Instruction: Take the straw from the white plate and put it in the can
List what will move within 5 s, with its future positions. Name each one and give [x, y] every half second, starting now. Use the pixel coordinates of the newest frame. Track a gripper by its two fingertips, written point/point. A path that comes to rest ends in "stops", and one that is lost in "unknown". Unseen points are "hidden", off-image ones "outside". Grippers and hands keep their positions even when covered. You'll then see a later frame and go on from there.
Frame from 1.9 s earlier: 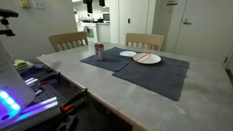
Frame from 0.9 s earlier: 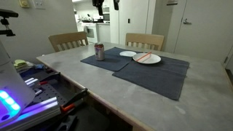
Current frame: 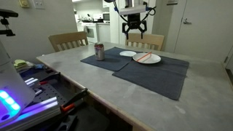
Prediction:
orange straw: [144, 56] [144, 56] [144, 56] [144, 56] [144, 56] [144, 56] [141, 54] [134, 39] [123, 28] [113, 22] [112, 21]
gripper: [141, 38]/[128, 39] [148, 47]/[136, 47] [146, 55]/[134, 54] [146, 58]/[134, 57] [145, 60]/[135, 58] [142, 61]/[137, 60] [138, 59]/[137, 59] [133, 41]/[132, 41] [121, 26]/[119, 26] [114, 25]/[113, 25] [114, 25]/[113, 25]

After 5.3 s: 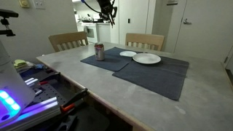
orange straw: [111, 21] [107, 16] [104, 12] [104, 11] [104, 13] [103, 16] [102, 19] [102, 24] [102, 29] [102, 28] [102, 27]
gripper: [114, 24]/[113, 25] [109, 12]/[108, 12] [107, 8]/[105, 8] [108, 4]/[107, 4] [109, 4]/[108, 4] [108, 8]/[107, 8] [107, 10]/[106, 10] [107, 14]/[106, 14] [107, 19]/[106, 19] [107, 19]/[106, 19] [107, 18]/[106, 17]

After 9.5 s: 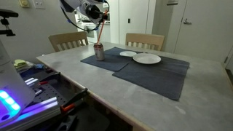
orange straw: [102, 28] [103, 26] [103, 26] [103, 26] [103, 27] [102, 29] [102, 31] [101, 35] [99, 44] stops
gripper: [107, 18]/[106, 18] [107, 16]/[106, 16] [108, 14]/[107, 14] [107, 15]/[106, 15] [107, 16]/[105, 16] [106, 19]/[105, 19] [106, 22]/[105, 21] [106, 22]/[105, 21] [108, 22]/[102, 21] [110, 19]/[99, 17] [114, 11]/[102, 11]

